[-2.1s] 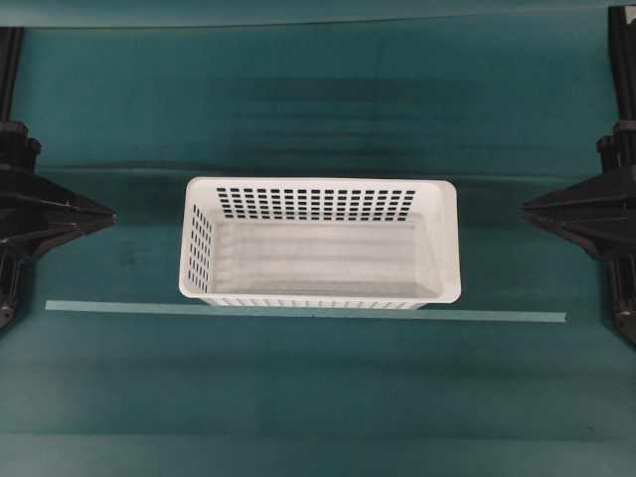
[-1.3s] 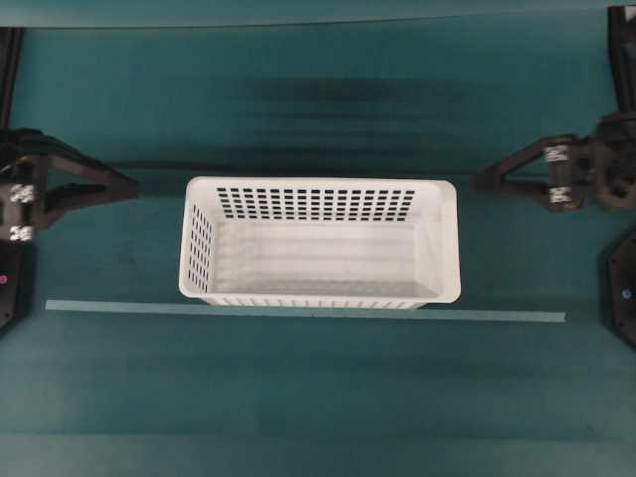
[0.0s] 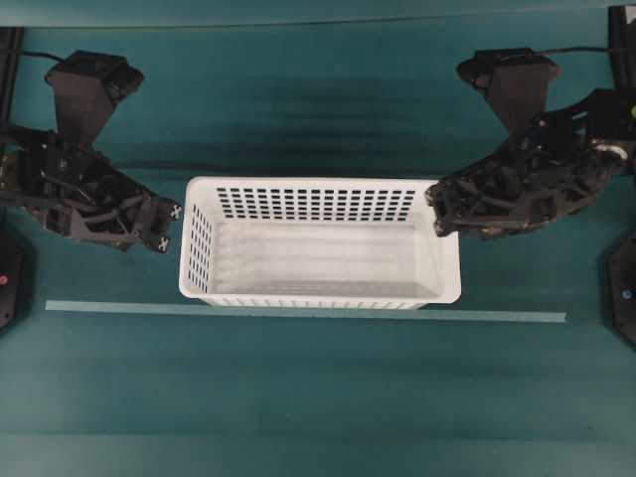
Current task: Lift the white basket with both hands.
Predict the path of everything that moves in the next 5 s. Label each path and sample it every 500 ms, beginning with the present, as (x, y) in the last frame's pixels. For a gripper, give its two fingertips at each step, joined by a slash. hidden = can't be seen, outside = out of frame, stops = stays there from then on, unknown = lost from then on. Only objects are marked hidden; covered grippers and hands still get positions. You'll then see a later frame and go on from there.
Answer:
white perforated plastic basket: (320, 243) (320, 243) (320, 243) (320, 243) (320, 243) (318, 242) (317, 241) (316, 241) (317, 229) (324, 206) (334, 180)
robot's left gripper: (165, 229)/(168, 230) (149, 222)/(207, 239) (172, 226)/(229, 241) (184, 242)/(242, 249) (181, 244)/(239, 250) (200, 247)/(221, 249) (207, 248)/(213, 248) (207, 249)/(213, 250) (210, 239)/(213, 239) (217, 214)/(220, 214) (208, 182)/(211, 182)
robot's right gripper: (460, 228)/(467, 227) (418, 233)/(480, 226) (414, 239)/(478, 238) (404, 248)/(465, 249) (404, 248)/(465, 251) (415, 249)/(429, 251) (414, 250)/(429, 251) (413, 247)/(427, 249) (418, 238)/(434, 240) (432, 218)/(449, 220) (440, 199)/(458, 202)

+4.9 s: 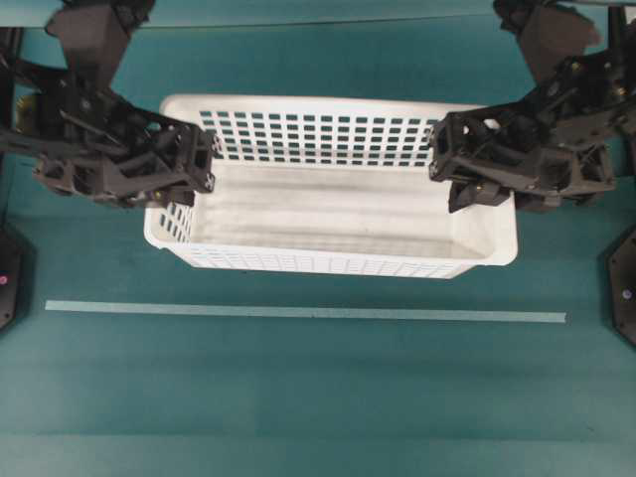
white perforated plastic basket: (330, 188) (345, 154) (356, 128) (360, 117) (359, 125) (345, 160) (318, 200) (313, 222) (319, 239) (317, 244) (319, 248)
robot's left gripper: (211, 190)/(214, 190) (209, 156)/(212, 155) (209, 113)/(213, 112) (212, 108)/(215, 107) (213, 109)/(216, 108) (211, 179)/(215, 179) (208, 210)/(211, 210) (202, 232)/(205, 232) (212, 249)/(214, 249) (212, 248)/(214, 248) (216, 255)/(218, 255)
robot's right gripper: (435, 203)/(452, 205) (457, 181)/(476, 184) (481, 136)/(501, 141) (485, 137)/(504, 143) (485, 136)/(504, 141) (446, 185)/(465, 186) (418, 217)/(435, 216) (412, 243)/(428, 242) (414, 251)/(429, 251) (410, 259)/(424, 258) (412, 262)/(427, 261)

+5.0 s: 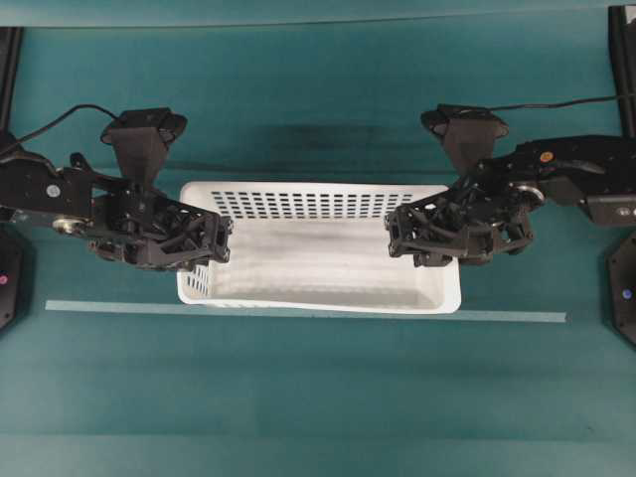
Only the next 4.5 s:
white perforated plastic basket: (319, 248) (318, 248) (318, 248) (319, 250) (320, 250) (321, 249) (323, 238) (317, 217) (313, 213) (313, 213)
robot's left gripper: (215, 255)/(218, 255) (215, 250)/(217, 250) (215, 250)/(217, 250) (204, 248)/(236, 249) (199, 246)/(248, 247) (200, 243)/(248, 243) (201, 227)/(246, 229) (187, 200)/(230, 202) (181, 190)/(220, 190) (120, 147)/(136, 151)
robot's right gripper: (412, 262)/(427, 261) (411, 263)/(425, 262) (410, 262)/(424, 262) (387, 263)/(442, 258) (385, 235)/(439, 230) (382, 214)/(436, 209) (380, 225)/(435, 218) (389, 196)/(444, 189) (406, 195)/(462, 186) (421, 178)/(474, 164)

